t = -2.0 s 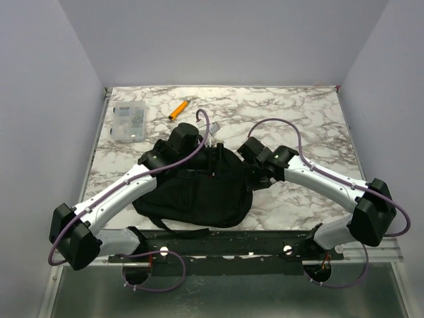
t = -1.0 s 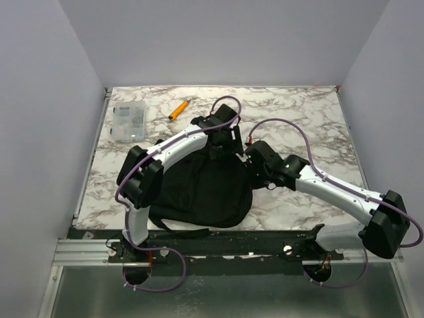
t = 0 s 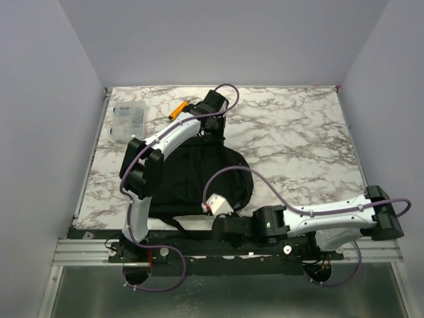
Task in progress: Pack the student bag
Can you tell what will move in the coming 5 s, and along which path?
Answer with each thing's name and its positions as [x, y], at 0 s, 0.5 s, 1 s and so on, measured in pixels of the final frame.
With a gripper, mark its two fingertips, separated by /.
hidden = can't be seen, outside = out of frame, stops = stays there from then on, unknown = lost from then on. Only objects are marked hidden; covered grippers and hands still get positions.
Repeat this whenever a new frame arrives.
black backpack: [195, 178] [196, 187] [200, 191] [199, 191] [197, 190] stops
robot's left gripper: [223, 144]/[223, 144] [229, 155]/[229, 155] [218, 174]/[233, 179] [233, 211]/[238, 213] [237, 210]/[245, 213] [237, 222]/[240, 224] [231, 206]/[234, 207] [234, 214]/[238, 214] [238, 212]/[246, 212] [240, 214]/[243, 214] [237, 214]/[237, 214]
robot's right gripper: [227, 234]/[227, 234] [250, 172]/[255, 172] [237, 181]/[252, 182] [245, 195]/[252, 195] [247, 197]/[247, 197] [244, 196]/[244, 196] [239, 198]/[239, 198] stops

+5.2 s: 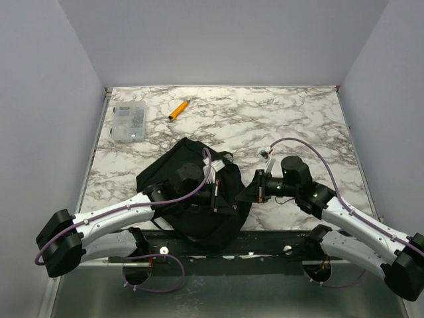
black backpack: [195, 190] [196, 190] [197, 190] [197, 190] [197, 190] [197, 190] [198, 187] [200, 184] [204, 181] [210, 179] [211, 178]
robot's left gripper: [236, 213]/[236, 213] [236, 215]/[237, 215] [237, 222]/[237, 222] [239, 219]/[244, 220] [241, 219]/[245, 219] [242, 216]/[242, 216] [234, 231]/[234, 231] [247, 222]/[247, 222] [245, 225]/[245, 225] [215, 225]/[215, 225] [206, 209]/[217, 212]
robot's right gripper: [238, 196]/[238, 196] [239, 198]/[239, 198] [242, 195]/[242, 195] [242, 195]/[242, 195] [242, 195]/[242, 195] [243, 195]/[243, 195] [252, 179]/[252, 179] [261, 175]/[273, 179] [253, 204]/[253, 204] [269, 187]/[269, 187] [268, 165]/[287, 170]

